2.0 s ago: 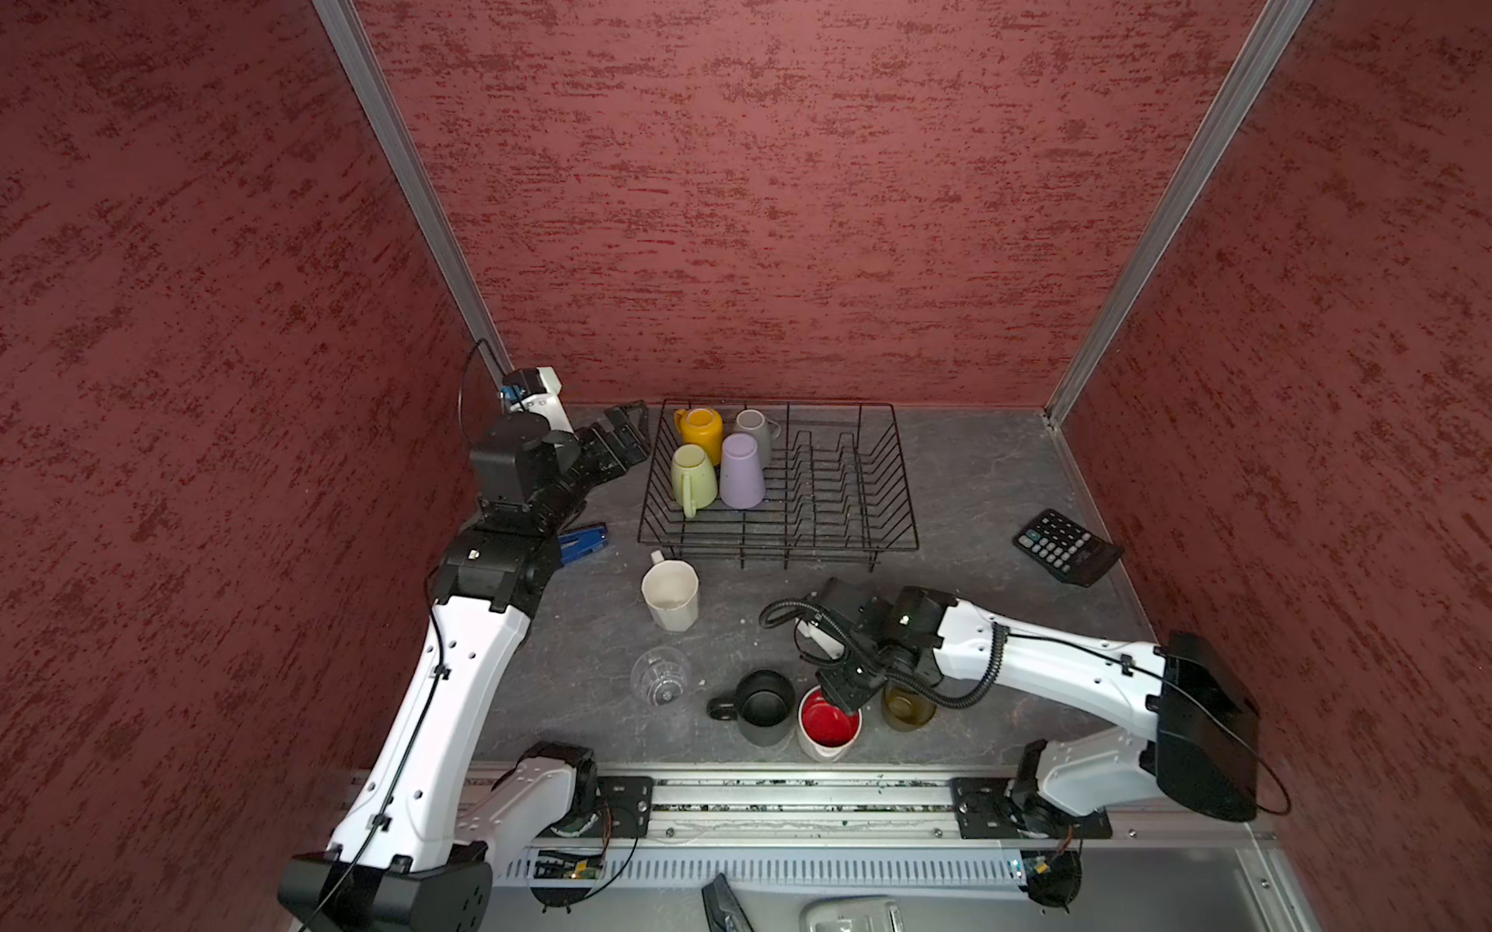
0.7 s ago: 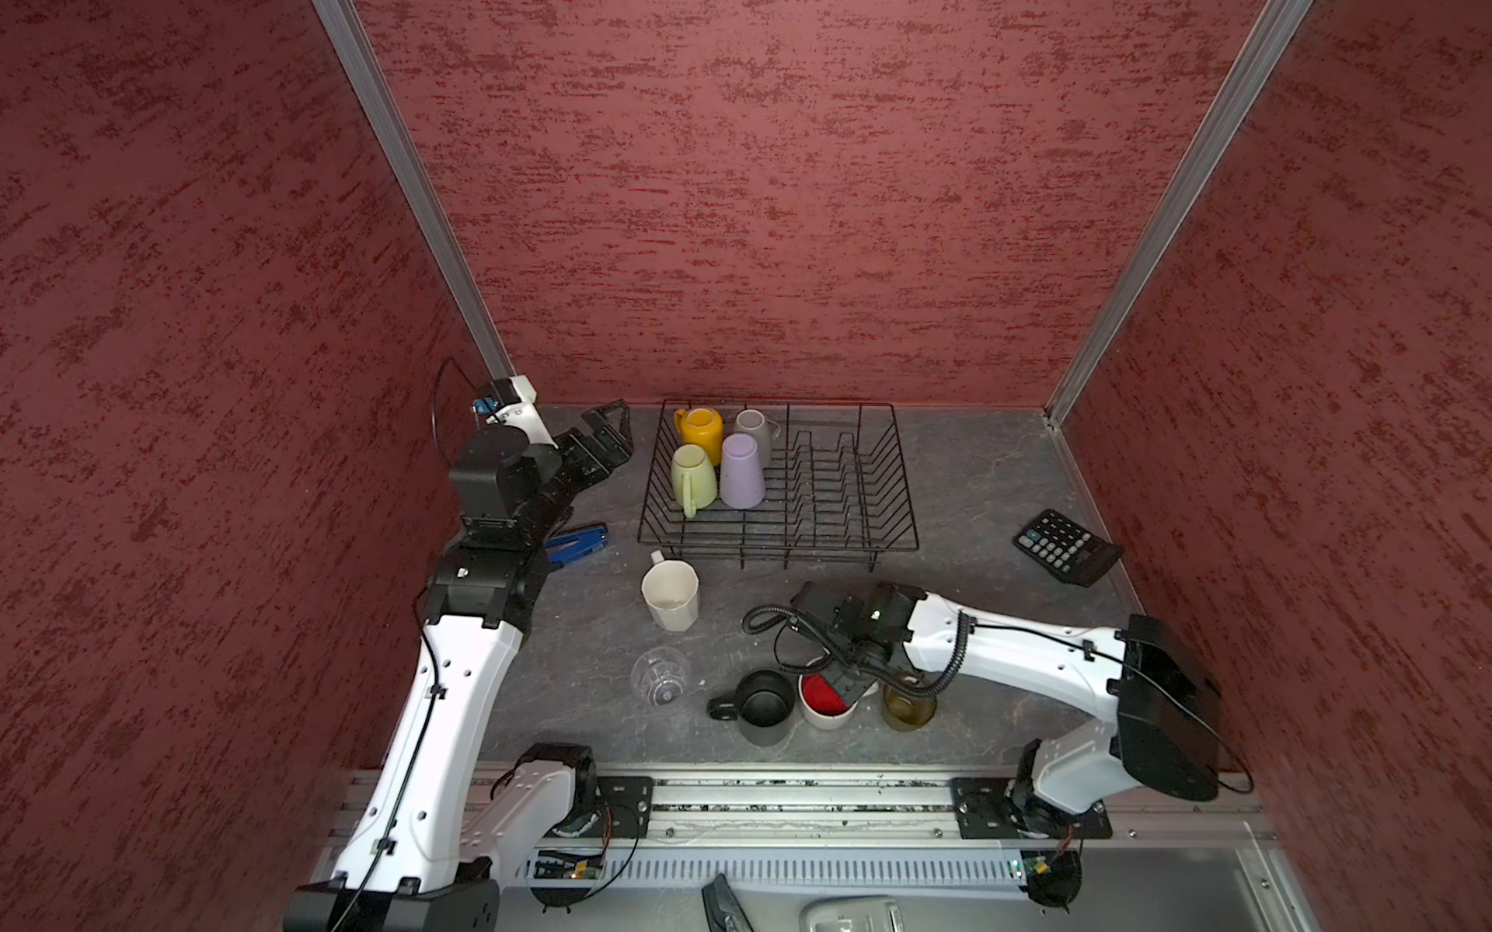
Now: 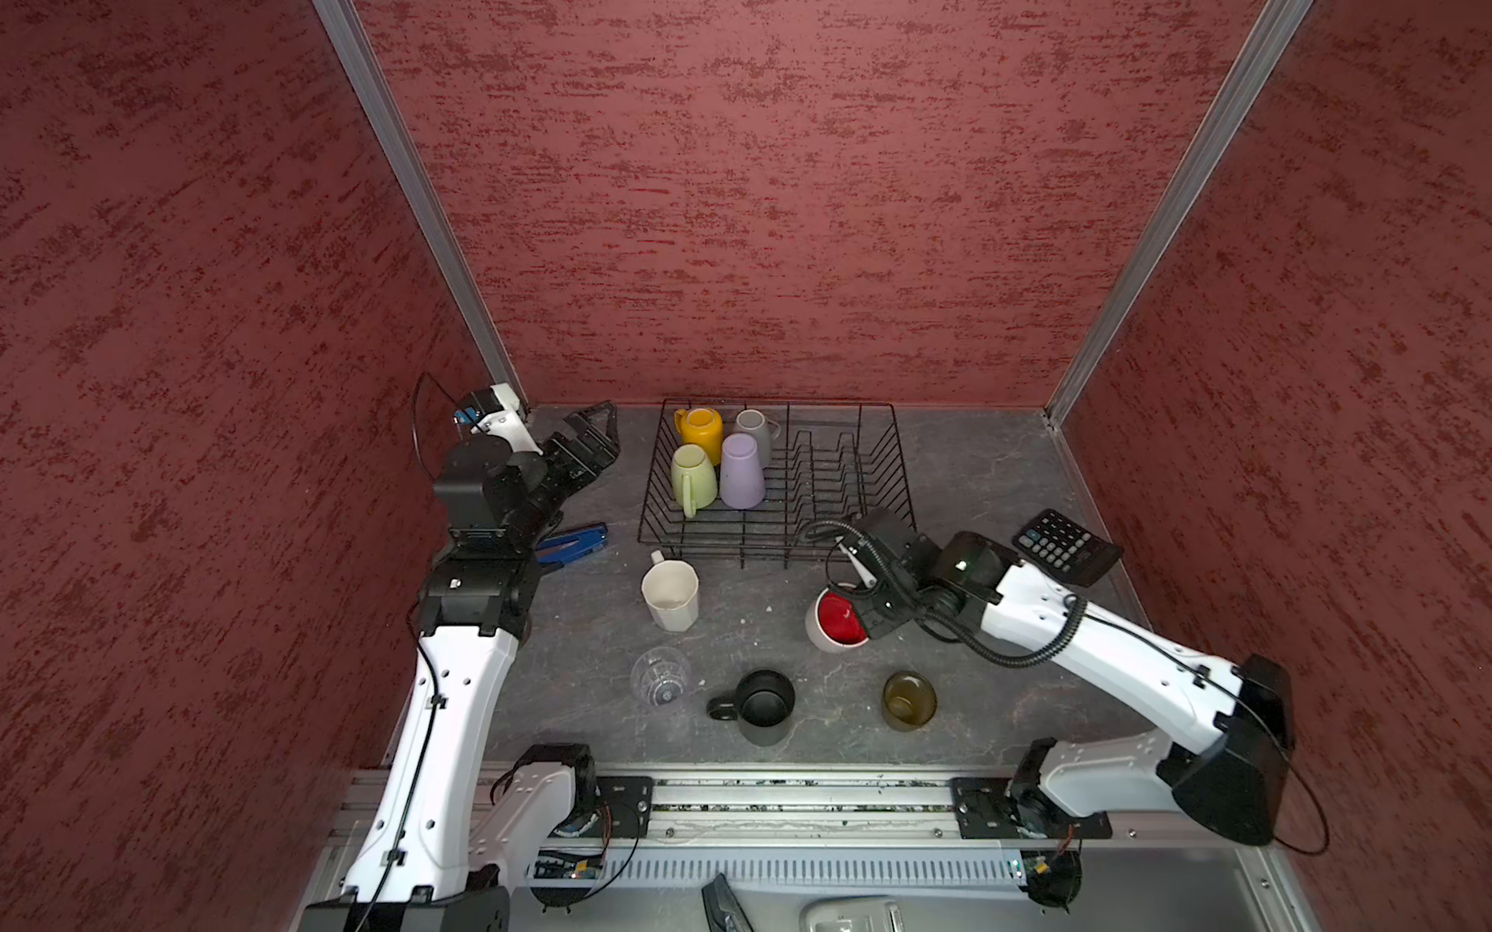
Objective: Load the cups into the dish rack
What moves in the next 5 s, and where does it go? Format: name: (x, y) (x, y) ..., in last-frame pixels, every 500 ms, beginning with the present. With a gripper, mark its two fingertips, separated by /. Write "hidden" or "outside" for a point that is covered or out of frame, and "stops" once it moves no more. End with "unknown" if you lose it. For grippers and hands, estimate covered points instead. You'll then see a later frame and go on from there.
white mug with red interior: (837, 620) (831, 531) (815, 470) (799, 453) (791, 450) (773, 460) (764, 461) stops
robot's left gripper: (567, 439)/(611, 406) (580, 442)/(609, 408) (681, 437)/(694, 429) (742, 442)/(744, 463) (758, 440)/(759, 466) (773, 446)/(772, 472) (781, 451)/(779, 478) (783, 451)/(780, 475) (782, 452)/(780, 474) (775, 457)/(775, 479) (769, 451)/(772, 469)
robot's right gripper: (865, 607)/(868, 605) (856, 528)/(859, 528) (841, 461)/(842, 462) (821, 457)/(822, 458) (809, 456)/(809, 457) (790, 465)/(790, 466) stops

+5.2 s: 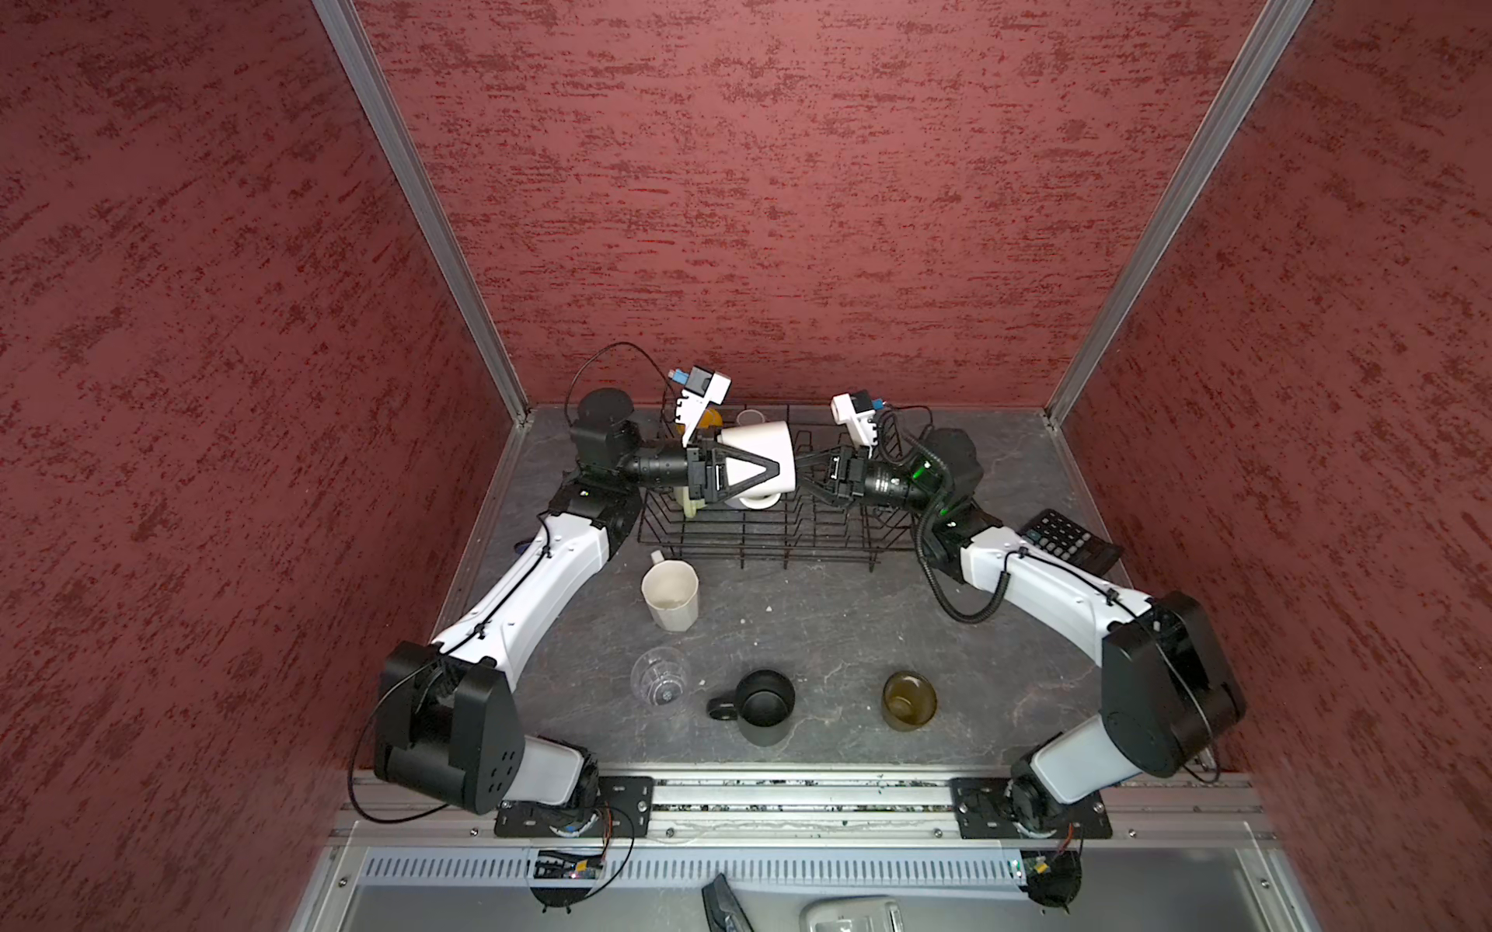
white mug with red interior: (755, 461) (760, 457) (760, 452) (757, 451) (754, 454) (746, 459) (733, 465) (728, 477) (724, 487) (720, 496) (711, 503)
robot's left gripper: (774, 452)/(777, 469) (779, 448)/(781, 467) (779, 444)/(783, 462) (775, 444)/(778, 459) (770, 447)/(774, 459) (762, 452)/(769, 462) (738, 458)/(755, 461) (721, 475)/(750, 475) (707, 477)/(743, 482) (705, 489)/(743, 499) (699, 500)/(738, 514)
robot's right gripper: (781, 462)/(780, 467) (774, 466)/(773, 466) (773, 462)/(772, 463) (768, 463)/(766, 468) (774, 467)/(771, 476) (797, 465)/(796, 475) (842, 452)/(846, 463) (873, 456)/(890, 470) (887, 460)/(912, 476) stops

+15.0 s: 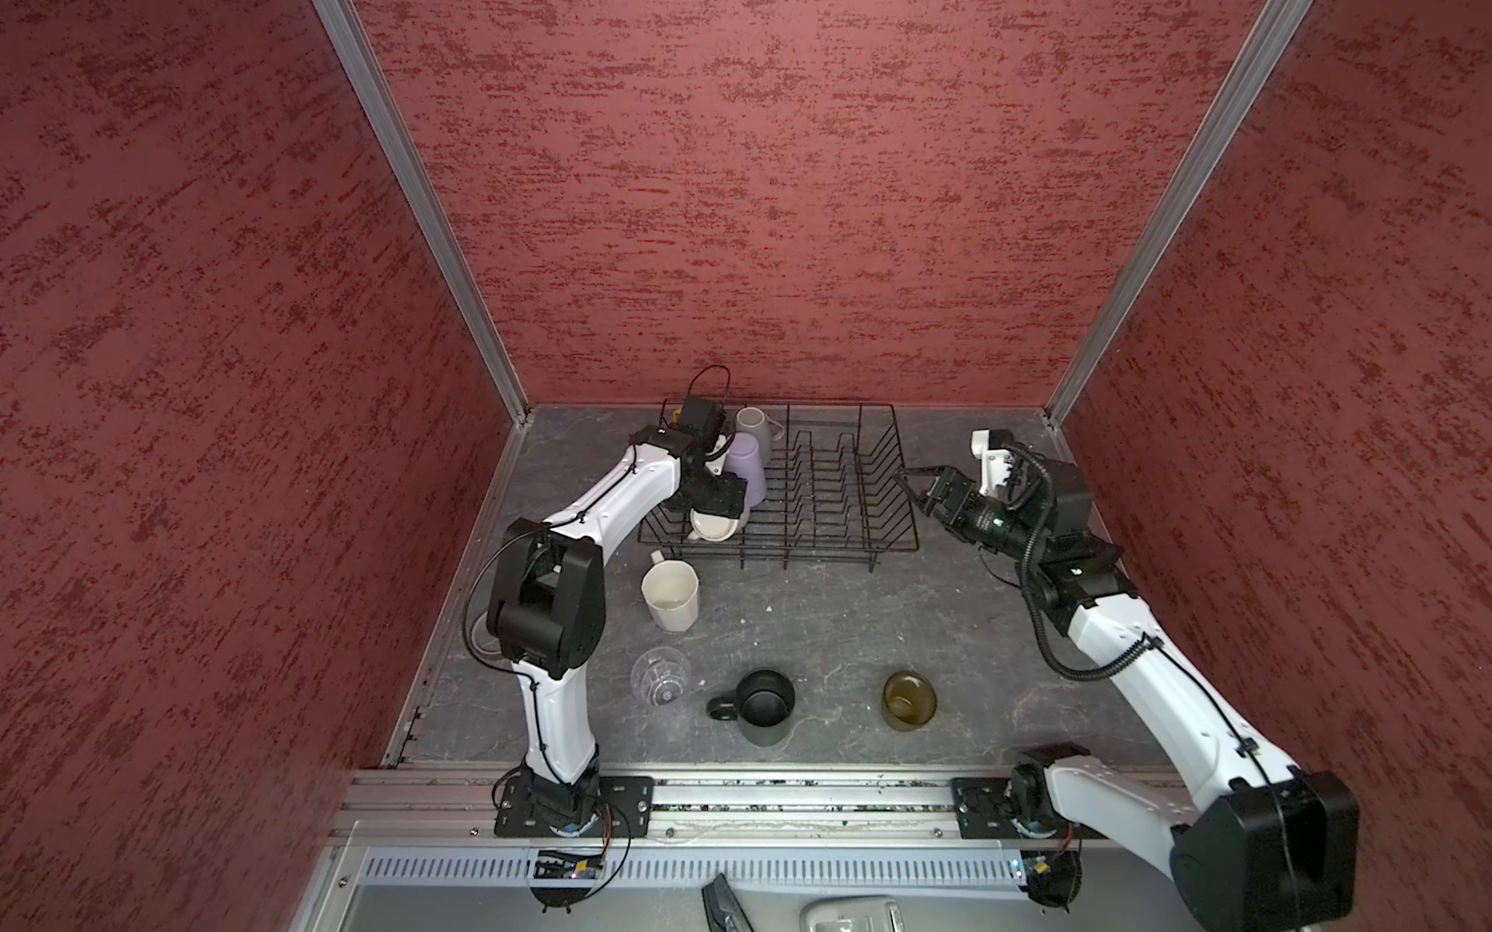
white mug with red interior: (718, 513) (722, 519) (725, 525) (727, 529) (727, 529) (732, 529) (742, 523) (753, 517) (777, 503) (804, 496) (803, 499)
robot's left gripper: (699, 504)/(741, 511) (703, 517)/(754, 531) (676, 466)/(733, 474) (574, 460)/(638, 449) (553, 481)/(613, 462) (552, 480)/(611, 460) (552, 479)/(609, 459) (553, 480)/(609, 459) (606, 485)/(642, 467) (714, 506)/(733, 487) (749, 515)/(765, 497)
robot's right gripper: (895, 474)/(919, 494) (895, 474)/(919, 495) (877, 463)/(912, 481) (762, 513)/(811, 511) (731, 520)/(782, 516) (715, 523)/(765, 519) (717, 526)/(762, 523) (731, 505)/(777, 509) (752, 484)/(796, 495) (783, 485)/(824, 499) (778, 492)/(816, 505)

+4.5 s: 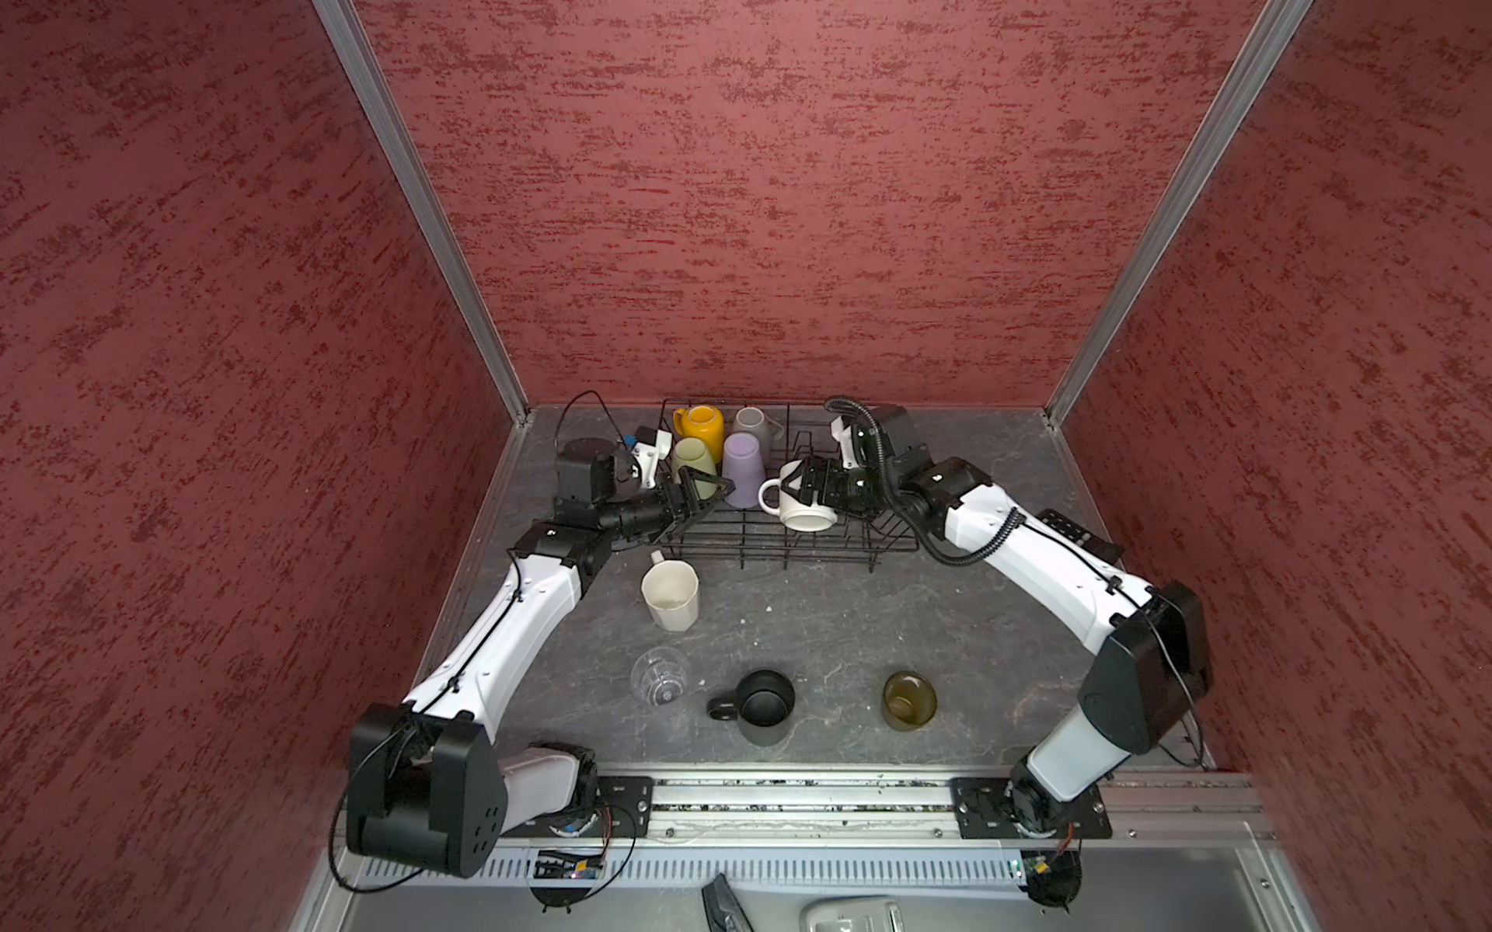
white mug with red interior: (804, 496) (803, 499) (801, 501) (800, 503) (803, 501) (807, 498) (812, 491) (821, 482) (831, 482) (840, 482) (844, 475)
robot's left gripper: (714, 506)/(733, 487) (749, 515)/(765, 497) (765, 511)/(776, 497) (767, 508)/(772, 501) (771, 507)/(774, 502) (773, 509)/(775, 504) (784, 506)/(785, 500) (789, 495)/(790, 489) (808, 499)/(809, 494) (819, 492)/(820, 488) (822, 488)/(823, 484)
robot's right gripper: (783, 485)/(824, 499) (778, 492)/(816, 505) (775, 496)/(811, 510) (776, 492)/(811, 508) (779, 491)/(814, 507) (784, 487)/(820, 504) (802, 469)/(834, 498) (816, 472)/(842, 506) (824, 476)/(842, 514) (835, 470)/(847, 510) (835, 463)/(852, 500)

